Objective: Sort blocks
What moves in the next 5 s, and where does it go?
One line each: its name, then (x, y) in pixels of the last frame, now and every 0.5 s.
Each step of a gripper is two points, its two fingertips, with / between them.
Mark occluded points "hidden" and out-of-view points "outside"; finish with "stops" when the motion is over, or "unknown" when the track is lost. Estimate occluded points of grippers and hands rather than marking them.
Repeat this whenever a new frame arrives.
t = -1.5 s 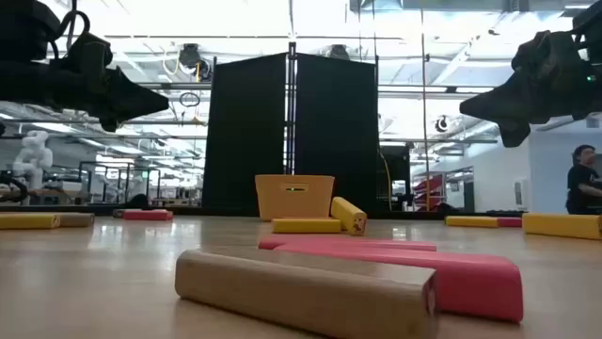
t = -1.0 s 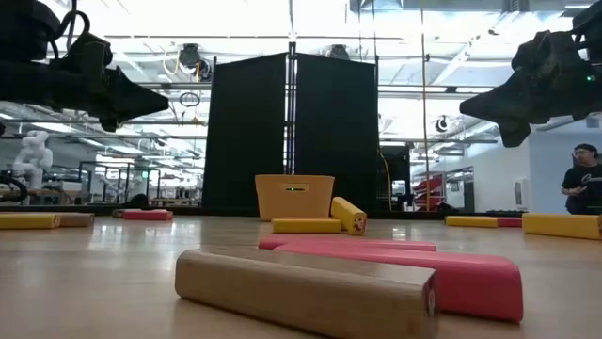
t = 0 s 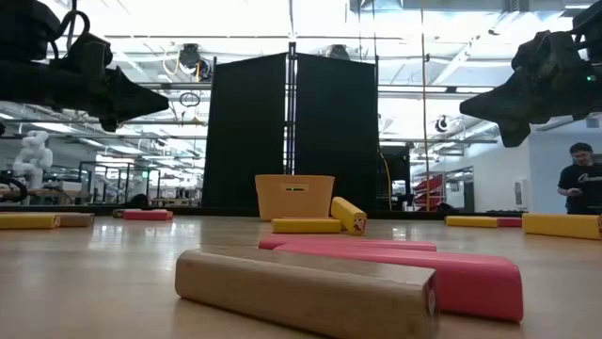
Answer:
robot's left gripper: (167, 107)/(168, 104) (167, 107)/(168, 104) (167, 107)/(168, 104) (167, 107)/(168, 104) (167, 107)/(168, 104) (167, 106)/(167, 106) (168, 93)/(167, 88) (168, 90)/(167, 85) (181, 99)/(181, 94) (185, 93)/(184, 89) (203, 96)/(202, 86)
robot's right gripper: (459, 109)/(459, 109) (459, 109)/(459, 109) (459, 109)/(459, 109) (459, 109)/(459, 109) (459, 109)/(459, 109) (455, 90)/(455, 90) (454, 87)/(454, 87) (451, 78)/(451, 81) (451, 121)/(454, 124) (458, 172)/(461, 172) (464, 199)/(468, 199)

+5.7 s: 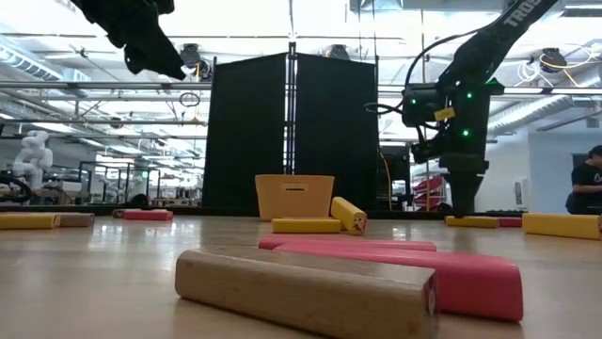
yellow block: (472, 221) (472, 221) (474, 220) (467, 213) (429, 171) (366, 143) (301, 150) (294, 169) hidden hidden hidden
robot's left gripper: (183, 77)/(182, 67) (188, 89)/(188, 81) (202, 87)/(203, 78) (210, 77)/(214, 67) (221, 54)/(224, 46) (202, 101)/(208, 98) (197, 112)/(201, 111) (191, 121)/(195, 121) stops
robot's right gripper: (457, 220)/(459, 217) (456, 217)/(458, 215) (467, 229)/(469, 226) (468, 230)/(469, 229) (456, 204)/(458, 205) (337, 122)/(341, 125) (287, 155)/(291, 157) (287, 168)/(294, 170) (288, 163)/(298, 165) (292, 136)/(296, 139) (282, 163)/(278, 163)

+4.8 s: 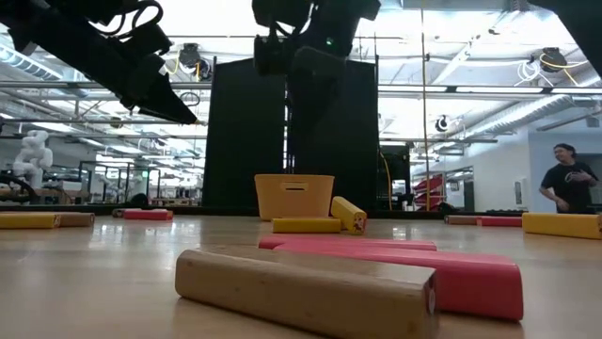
yellow block: (348, 215) (348, 215) (354, 219) (359, 223) (374, 225) (395, 227) (382, 201) (346, 155) (316, 123) (308, 144) (317, 171)
robot's right gripper: (289, 153)/(288, 155) (280, 170)/(276, 169) (324, 180)/(333, 180) (347, 200)/(361, 198) (347, 215)/(362, 213) (367, 219)/(382, 215) (391, 249)/(397, 247) (356, 169)/(360, 171) (291, 116)/(295, 120) (293, 139)/(296, 142) (304, 173)/(309, 174)

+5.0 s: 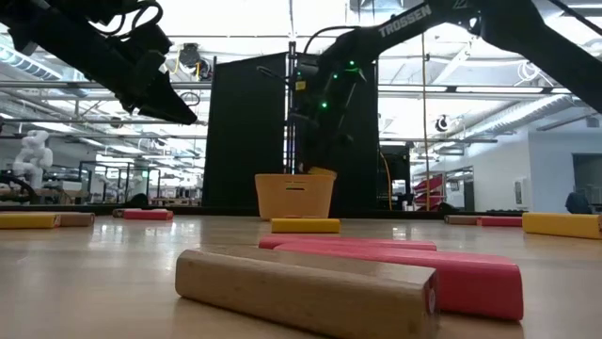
yellow block: (24, 221) (24, 221) (24, 221) (24, 221) (24, 221) (24, 221) (24, 221) (24, 221) (25, 221) (26, 221) (69, 178)
robot's left gripper: (191, 121)/(196, 119) (191, 121)/(196, 119) (191, 122)/(196, 119) (180, 130)/(183, 126) (123, 113)/(120, 93) (1, 157)/(2, 146) outside outside outside outside (2, 198)/outside
robot's right gripper: (304, 173)/(309, 174) (299, 172)/(305, 173) (297, 171)/(304, 173) (280, 142)/(284, 144) (271, 126)/(270, 128) (280, 144)/(277, 145) (225, 107)/(221, 113) (188, 78)/(185, 86) (192, 83)/(189, 90) (193, 84)/(190, 92) (198, 91)/(196, 98)

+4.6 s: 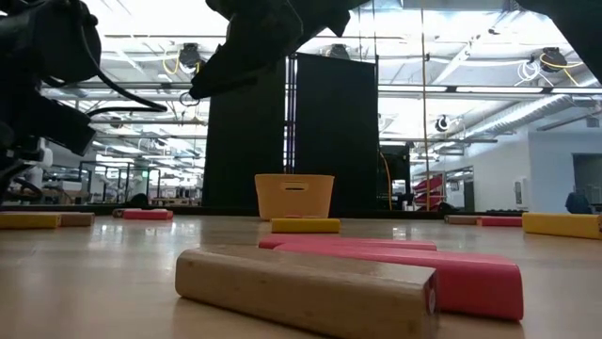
yellow block: (26, 221) (79, 168) (133, 114) (162, 94) (175, 84) (190, 83) (226, 100) hidden hidden hidden hidden
robot's left gripper: outside (29, 182)/(23, 180) (120, 130)/(117, 128) (159, 107)/(156, 105) (167, 102)/(164, 100) (171, 98)/(168, 97) (138, 101)/(136, 97) (134, 106)/(138, 104) (141, 101)/(145, 97) (149, 94)/(155, 87) (160, 81)/(165, 75)
robot's right gripper: (193, 84)/(190, 92) (197, 90)/(195, 97) (173, 60)/(173, 69) (166, 53)/(173, 70) (169, 62)/(177, 73) (172, 65)/(174, 68) (239, 104)/(241, 107) (288, 148)/(291, 149) (285, 172)/(292, 175) (287, 167)/(296, 171) (311, 105)/(315, 115)

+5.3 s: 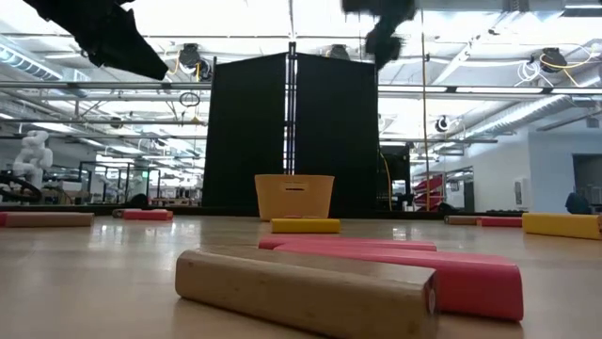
yellow block: (563, 226) (563, 226) (563, 226) (563, 226) (563, 226) (562, 226) (512, 184) (400, 129) (319, 132) (300, 161) hidden
robot's left gripper: (164, 76)/(168, 71) (169, 72)/(173, 65) (182, 74)/(186, 69) (186, 76)/(189, 71) (186, 76)/(189, 71) (186, 76)/(189, 71) (182, 72)/(185, 66) (165, 93)/(176, 87) (153, 115)/(166, 111) (156, 125)/(168, 122) (155, 130)/(166, 129)
robot's right gripper: (382, 46)/(377, 68) (495, 88)/(492, 102) (524, 170)/(540, 172) (522, 196)/(535, 193) (532, 213)/(541, 210) (548, 236)/(551, 235) (511, 200)/(512, 201) (372, 114)/(373, 115) (308, 135)/(309, 136) (288, 167)/(290, 168) (287, 170)/(293, 173)

